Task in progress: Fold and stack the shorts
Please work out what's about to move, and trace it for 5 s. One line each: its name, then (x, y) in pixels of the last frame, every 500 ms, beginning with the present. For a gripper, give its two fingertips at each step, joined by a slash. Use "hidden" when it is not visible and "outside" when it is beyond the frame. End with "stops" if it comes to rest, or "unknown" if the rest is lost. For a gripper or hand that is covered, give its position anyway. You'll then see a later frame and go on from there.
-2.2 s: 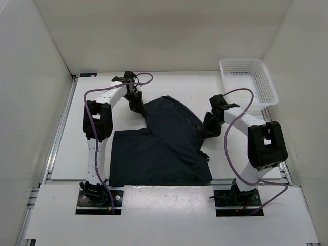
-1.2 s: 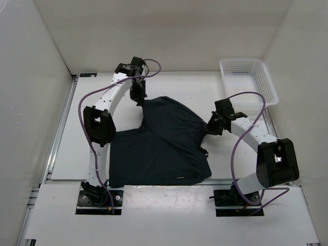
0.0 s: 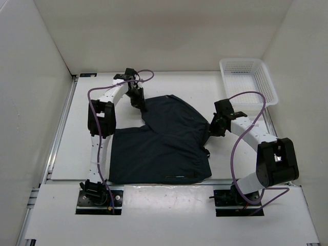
dark shorts: (162, 145) (162, 145) (162, 145) (162, 145) (161, 146) (161, 146) (161, 146) (161, 145) (153, 142) (143, 140) (143, 141)
robot's left gripper: (147, 110)/(147, 110) (144, 99)/(144, 99) (137, 110)/(148, 106) (141, 107)/(141, 107) (133, 104)/(144, 102) (133, 100)/(143, 98) (143, 103)/(156, 102) (156, 106)/(156, 106) (138, 79)/(138, 79) (135, 91)/(135, 91) (122, 100)/(122, 100)
robot's right gripper: (210, 134)/(210, 134) (211, 134)/(211, 134) (212, 134)/(212, 134) (212, 134)/(212, 134) (212, 134)/(212, 134) (212, 128)/(221, 131) (207, 125)/(215, 127) (208, 126)/(208, 126) (207, 114)/(207, 114) (198, 120)/(207, 121) (169, 102)/(180, 102)

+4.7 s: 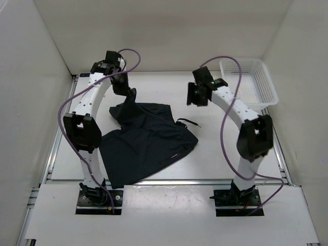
dark shorts: (143, 141) (143, 141) (143, 140) (149, 137) (152, 131) stops
robot's left gripper: (129, 95)/(129, 95) (119, 100)/(119, 100) (115, 100)/(115, 100) (116, 100)/(116, 100) (115, 92)/(128, 87) (110, 104)/(110, 104) (119, 112)/(123, 109) (118, 110)/(118, 110) (106, 118)/(119, 112) (107, 137)/(121, 129) (117, 148)/(129, 139)
robot's right gripper: (188, 105)/(197, 106) (164, 107)/(174, 107) (164, 109)/(164, 109) (190, 104)/(190, 104) (196, 95)/(202, 97) (202, 113)/(207, 114) (204, 122)/(209, 123) (204, 122)/(209, 123) (204, 121)/(209, 123) (199, 140)/(210, 144) (195, 143)/(201, 146)

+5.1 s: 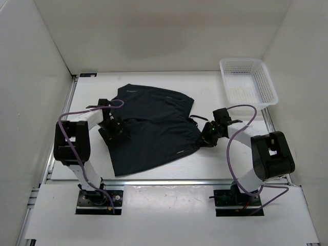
dark shorts: (152, 129) (154, 125) (157, 122) (157, 122) (158, 122) (163, 119) (166, 121) (162, 113) (169, 114) (169, 114) (165, 112)
robot's left gripper: (118, 146)/(130, 137) (123, 126)/(135, 118) (105, 142)/(118, 132) (112, 158)/(124, 147) (118, 150)/(118, 150) (113, 135)/(113, 135) (111, 116)/(111, 116) (130, 76)/(131, 76) (116, 93)/(128, 85) (125, 113)/(138, 108) (133, 111)/(133, 111)
robot's right gripper: (196, 142)/(200, 145) (201, 147)/(202, 148) (202, 144)/(212, 152) (203, 143)/(214, 151) (201, 147)/(203, 149) (207, 146)/(207, 146) (213, 148)/(213, 148) (213, 122)/(213, 122) (212, 109)/(226, 117) (202, 126)/(215, 134) (194, 124)/(198, 126)

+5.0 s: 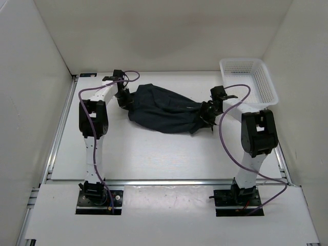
dark shorts: (165, 111) (168, 131) (166, 140) (166, 140) (166, 139) (165, 134) (163, 132) (163, 132) (163, 130) (162, 128) (170, 129)
robot's left gripper: (132, 111)/(133, 111) (129, 132)/(129, 132) (120, 109)/(135, 105) (140, 122)/(154, 121) (147, 119)/(147, 119) (132, 105)/(132, 105) (122, 111)/(135, 108) (111, 139)/(126, 133) (128, 137)/(129, 137) (125, 112)/(125, 112) (182, 122)/(185, 122)
robot's right gripper: (193, 123)/(199, 127) (205, 145)/(205, 145) (208, 136)/(223, 140) (212, 132)/(224, 136) (212, 131)/(212, 131) (213, 117)/(213, 117) (207, 107)/(222, 113) (211, 132)/(225, 137) (210, 131)/(224, 136) (211, 131)/(225, 136) (216, 131)/(230, 136)

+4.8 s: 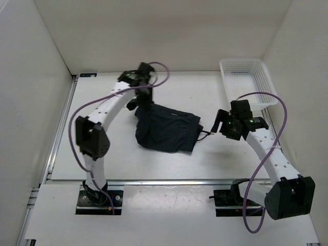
dark shorts: (166, 128) (174, 131) (176, 131) (176, 131) (176, 131) (176, 130) (178, 130) (180, 130) (187, 128) (186, 130) (186, 133)
robot's left gripper: (150, 109)/(150, 109) (174, 128)/(189, 131) (141, 110)/(152, 108) (112, 113)/(122, 108) (109, 117)/(119, 113) (114, 122)/(124, 118) (122, 127)/(132, 124) (121, 131)/(131, 128) (120, 132)/(131, 128) (123, 131)/(133, 128) (159, 123)/(167, 121)
robot's right gripper: (212, 130)/(226, 135) (218, 135)/(232, 141) (188, 130)/(201, 129) (164, 125)/(179, 120) (175, 120)/(175, 120) (193, 97)/(205, 97) (178, 108)/(183, 107) (202, 115)/(202, 115) (177, 124)/(180, 124) (187, 150)/(187, 149) (195, 124)/(201, 124)

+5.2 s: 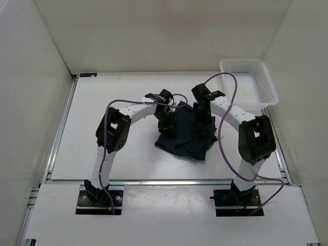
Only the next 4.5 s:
robot's left gripper: (170, 136)/(176, 135) (168, 145)/(175, 144) (167, 144)/(175, 143) (150, 129)/(158, 127) (139, 127)/(147, 124) (137, 129)/(145, 126) (137, 129)/(145, 126) (138, 129)/(146, 126) (141, 132)/(150, 129) (147, 139)/(156, 138)
robot's right gripper: (196, 125)/(202, 125) (212, 122)/(212, 122) (188, 122)/(195, 123) (193, 127)/(193, 127) (193, 121)/(199, 121) (189, 130)/(196, 130) (191, 131)/(198, 131) (197, 129)/(197, 129) (205, 116)/(212, 116) (192, 138)/(194, 138)

